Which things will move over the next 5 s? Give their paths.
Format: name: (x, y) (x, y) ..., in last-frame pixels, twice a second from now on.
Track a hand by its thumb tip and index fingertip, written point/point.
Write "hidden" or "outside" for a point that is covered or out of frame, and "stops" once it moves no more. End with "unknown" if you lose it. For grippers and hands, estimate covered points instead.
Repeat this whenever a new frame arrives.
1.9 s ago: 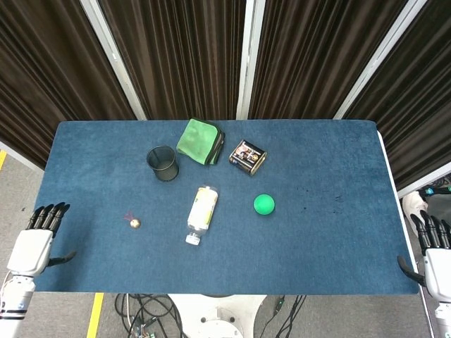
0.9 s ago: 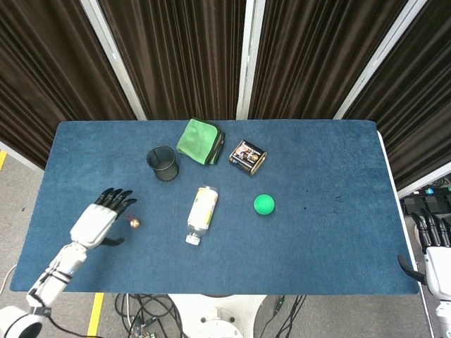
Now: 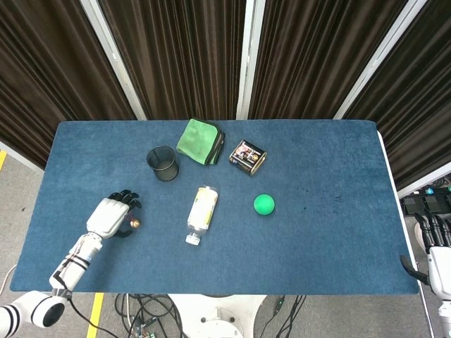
left robot hand: (132, 231)/(140, 207) (133, 229)/(140, 210) (134, 226)/(140, 211) (134, 225)/(138, 213) (133, 224)/(136, 216) (133, 224)/(135, 217) (134, 223)/(135, 217) stops

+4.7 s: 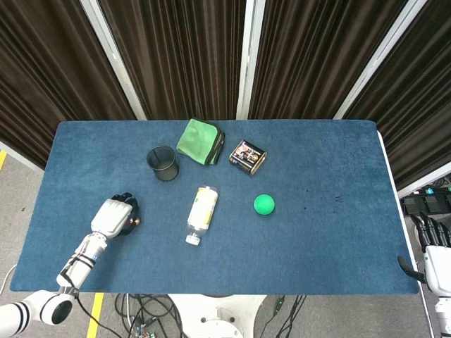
small brass bell with red string: (135, 221) (132, 217) (125, 201) (128, 207) (133, 213) (134, 213) (136, 217) stops
left robot hand: (134, 222)/(134, 219) (132, 218)/(132, 215) (125, 202)/(124, 198) (129, 208)/(127, 205) (133, 213)/(131, 210) (134, 214)/(132, 211) (136, 218)/(135, 215) (137, 221)/(135, 218) (137, 221)/(135, 218) (135, 220)/(134, 218) (135, 223)/(137, 213)

